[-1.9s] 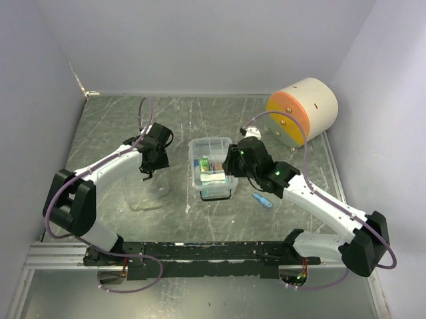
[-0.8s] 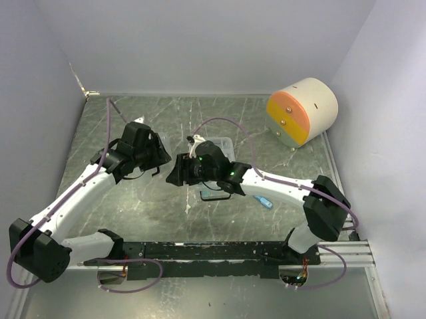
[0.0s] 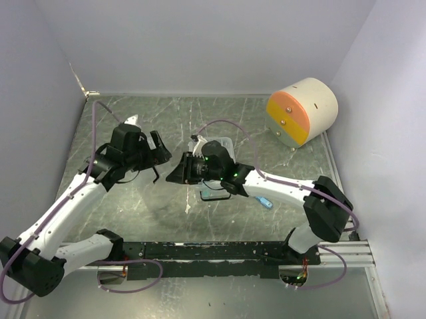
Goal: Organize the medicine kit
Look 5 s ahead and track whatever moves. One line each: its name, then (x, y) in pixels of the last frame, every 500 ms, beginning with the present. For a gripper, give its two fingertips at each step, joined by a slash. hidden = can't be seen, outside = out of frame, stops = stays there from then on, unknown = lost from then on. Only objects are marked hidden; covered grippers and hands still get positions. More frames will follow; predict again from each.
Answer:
clear plastic lid with black handle: (156, 171) (181, 173) (188, 167) (194, 160) (200, 157) (205, 161) (208, 163) (209, 164) (209, 165) (211, 162) (214, 158)
clear medicine box with red cross: (212, 168) (212, 168) (215, 167) (217, 167) (219, 166) stops
robot's left gripper: (150, 161)/(170, 155) (135, 135)/(158, 133) (146, 144)/(165, 140) (155, 158)/(171, 148) (168, 165)/(180, 153) (182, 169)/(189, 156) (180, 173)/(190, 160) (185, 175)/(195, 163) (187, 174)/(196, 163) (189, 170)/(197, 161) (189, 168)/(197, 160)
robot's right gripper: (167, 178)/(171, 178) (188, 169)/(190, 169) (207, 155)/(208, 156) (208, 145)/(208, 147) (215, 144)/(215, 146) (222, 151)/(222, 153) (230, 158)/(230, 160) (233, 163)/(233, 166) (234, 164)/(236, 171) (228, 166)/(233, 172) (229, 164)/(232, 166)

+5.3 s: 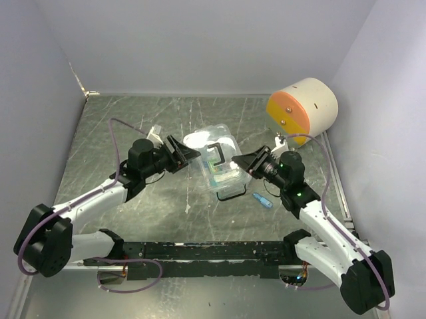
clear plastic lid with black handle: (215, 156) (223, 153) (225, 155) (224, 160) (224, 160) (224, 160) (223, 160) (223, 160) (223, 159) (214, 160) (203, 161)
clear medicine box with red cross: (222, 166) (222, 166) (222, 166) (222, 166) (222, 166) (222, 166) (222, 166) (222, 166) (222, 166) (215, 166) (204, 168)
robot's left gripper: (192, 161)/(200, 154) (201, 164)/(209, 158) (200, 163)/(209, 158) (195, 168)/(205, 162) (193, 164)/(204, 159) (195, 165)/(204, 162) (185, 144)/(204, 143) (199, 124)/(215, 132) (201, 140)/(211, 144) (190, 147)/(197, 148) (172, 158)/(180, 157)
robot's right gripper: (234, 158)/(237, 160) (244, 154)/(246, 156) (245, 155)/(248, 158) (247, 158)/(254, 161) (249, 159)/(257, 163) (249, 165)/(256, 168) (255, 164)/(265, 168) (249, 176)/(259, 184) (246, 174)/(250, 179) (242, 169)/(246, 172) (231, 161)/(235, 163)

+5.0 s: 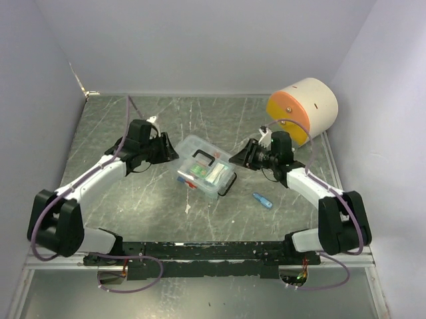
clear plastic lid with black handle: (202, 161) (194, 160) (194, 160) (194, 160) (192, 159) stops
clear medicine box with red cross: (203, 168) (195, 167) (195, 167) (194, 167) stops
robot's left gripper: (170, 159)/(179, 158) (157, 169)/(170, 164) (153, 164)/(170, 160) (162, 161)/(174, 158) (160, 166)/(171, 163) (153, 160)/(168, 156) (158, 147)/(177, 149) (153, 148)/(172, 149) (149, 150)/(168, 151) (151, 153)/(166, 154) (153, 153)/(167, 153)
robot's right gripper: (229, 160)/(234, 162) (218, 151)/(225, 153) (220, 152)/(231, 156) (217, 163)/(226, 168) (213, 157)/(218, 160) (219, 148)/(229, 153) (221, 159)/(233, 165) (219, 158)/(230, 164) (218, 158)/(229, 165) (215, 158)/(224, 166) (215, 159)/(222, 167)

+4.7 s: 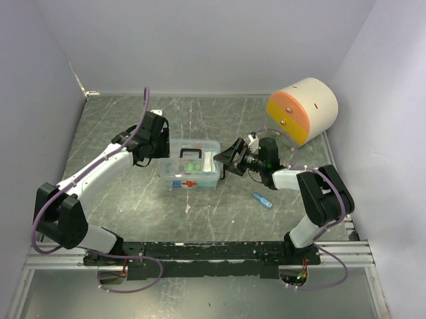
robot's left gripper: (152, 153)/(167, 153) (154, 153)/(169, 153) (155, 153)/(169, 153) (155, 153)/(169, 153) (155, 153)/(169, 153) (156, 153)/(170, 153) (156, 153)/(170, 153) (157, 154)/(172, 153) (138, 151)/(159, 144) (142, 157)/(155, 146) (154, 169)/(163, 157)
robot's right gripper: (214, 158)/(222, 167) (216, 158)/(223, 166) (217, 158)/(223, 163) (218, 158)/(224, 161) (218, 157)/(224, 159) (218, 157)/(223, 159) (218, 157)/(221, 158) (217, 156)/(226, 158) (209, 148)/(223, 148) (183, 153)/(197, 149) (175, 158)/(189, 152)

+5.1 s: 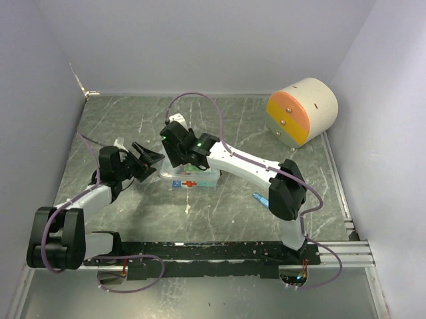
robot's left gripper: (156, 169)/(164, 157) (161, 174)/(163, 159) (159, 174)/(161, 162) (158, 168)/(160, 158) (157, 169)/(162, 158) (161, 171)/(167, 163) (162, 171)/(167, 166) (159, 171)/(167, 165) (141, 157)/(159, 150) (121, 151)/(143, 148) (78, 152)/(106, 149)
robot's right gripper: (176, 159)/(190, 153) (176, 159)/(190, 153) (176, 158)/(190, 153) (175, 158)/(189, 152) (173, 157)/(187, 152) (173, 156)/(186, 151) (172, 156)/(186, 151) (173, 155)/(186, 150) (195, 145)/(209, 143) (245, 159)/(265, 160) (288, 153)/(315, 160)

